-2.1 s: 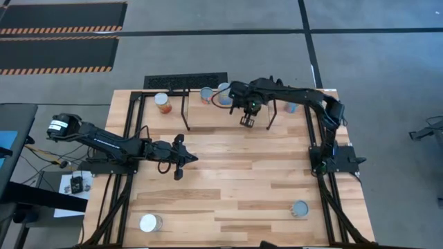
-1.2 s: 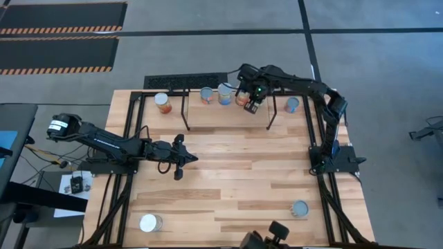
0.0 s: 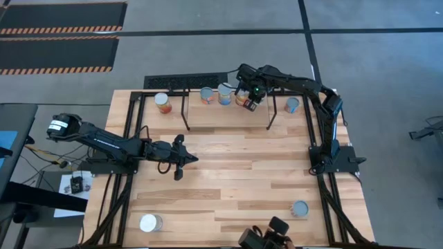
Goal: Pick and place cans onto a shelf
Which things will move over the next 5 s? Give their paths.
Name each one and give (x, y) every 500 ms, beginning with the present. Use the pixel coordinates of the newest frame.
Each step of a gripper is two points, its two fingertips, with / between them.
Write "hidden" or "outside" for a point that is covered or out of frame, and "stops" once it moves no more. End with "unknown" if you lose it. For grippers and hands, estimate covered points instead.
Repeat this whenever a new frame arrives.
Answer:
robot's left gripper: (198, 160)/(198, 160) (198, 160)/(198, 160) (198, 160)/(198, 160) (198, 162)/(198, 162) (197, 167)/(197, 167) (193, 176)/(193, 176) stops
robot's right gripper: (255, 99)/(257, 96) (253, 99)/(255, 95) (246, 105)/(246, 104) (237, 131)/(237, 131) (237, 150)/(237, 149) (244, 169)/(244, 169) (280, 140)/(280, 140) (295, 113)/(297, 113) (297, 102)/(302, 105) (294, 104)/(299, 107) (296, 105)/(298, 106)

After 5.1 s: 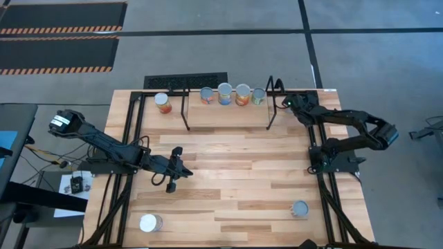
small blue and pink can: hidden (299, 77) (283, 106) (258, 154) (235, 159) (220, 157) (217, 156) stops
robot's left gripper: (193, 174)/(193, 174) (193, 174)/(193, 174) (193, 174)/(193, 174) (193, 174)/(193, 174) (193, 174)/(193, 174) (193, 174)/(193, 174) (195, 174)/(195, 174) (200, 168)/(200, 168) (207, 165)/(207, 165) (218, 166)/(218, 168) (219, 158)/(219, 164)
robot's right gripper: (297, 105)/(297, 105) (303, 88)/(303, 89) (292, 79)/(292, 78) (257, 147)/(257, 147) (234, 150)/(235, 150) (220, 150)/(221, 148) (228, 148)/(229, 145) (237, 152)/(237, 151) (248, 146)/(248, 146) (248, 146)/(248, 145) (247, 143)/(247, 142)

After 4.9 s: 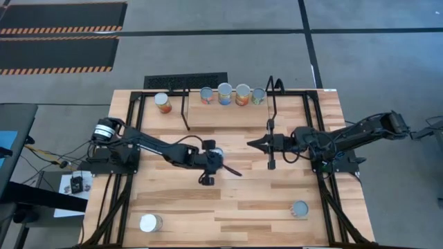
small blue and pink can: (217, 156) (215, 151) (214, 149) (214, 141) hidden hidden hidden hidden hidden hidden (206, 111)
robot's left gripper: (220, 161)/(220, 166) (217, 156)/(217, 158) (217, 149)/(217, 153) (214, 150)/(214, 151) (213, 121)/(213, 121) (212, 116)/(212, 116) (210, 113)/(210, 113) (209, 112)/(210, 113) (210, 111)/(211, 113) (212, 105)/(214, 107) (203, 104)/(203, 104)

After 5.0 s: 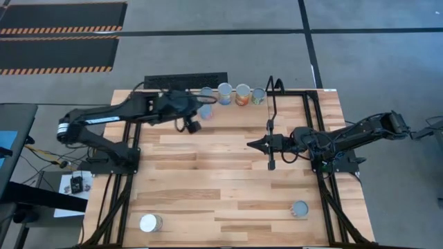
tall orange and red can: hidden (163, 103) (163, 103) (163, 103) (163, 103) (163, 103) (162, 103) (162, 109) (177, 141) (203, 154) (215, 152)
robot's left gripper: (203, 104)/(203, 104) (180, 133)/(180, 133) (173, 178)/(173, 178) (164, 141)/(164, 141) (163, 113)/(163, 113) (164, 101)/(165, 106) (162, 101)/(163, 104) (156, 107)/(156, 107) (164, 144)/(164, 144) (198, 160)/(198, 160) (217, 154)/(217, 154)

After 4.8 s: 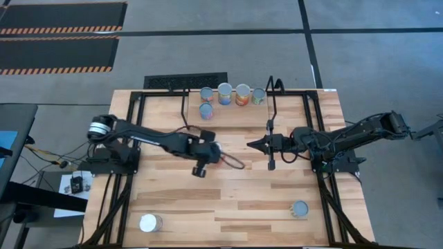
tall orange and red can: (215, 152) hidden (219, 151) (219, 151) (219, 151) (218, 150) hidden hidden (242, 114) (242, 112) (242, 110)
robot's left gripper: (212, 155)/(212, 155) (221, 153)/(221, 155) (210, 156)/(210, 157) (186, 153)/(186, 153) (181, 148)/(181, 149) stops
robot's right gripper: (247, 144)/(247, 143) (247, 144)/(247, 143) (247, 145)/(247, 144) (240, 146)/(240, 145) (225, 155)/(225, 148) (224, 156)/(222, 149) (223, 152)/(223, 152) (234, 128)/(234, 128) (240, 115)/(240, 115) (240, 110)/(240, 110) (241, 110)/(241, 109)

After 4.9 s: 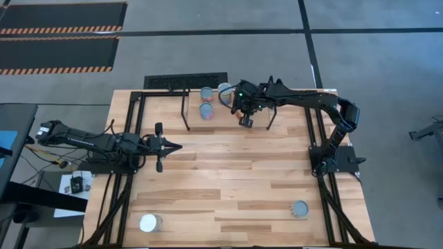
small can with grey lid: (299, 209) (299, 209) (299, 209) (299, 209) (299, 209) (299, 209) hidden hidden (298, 204) (296, 203) (282, 199)
robot's right gripper: (241, 110)/(241, 109) (240, 111)/(241, 107) (227, 127)/(227, 125) (217, 177)/(217, 177) (224, 195)/(224, 195) (243, 204)/(243, 204) (283, 213)/(284, 211) (303, 224)/(305, 216) (304, 217)/(305, 210) (300, 213)/(301, 206) (283, 206)/(283, 205)

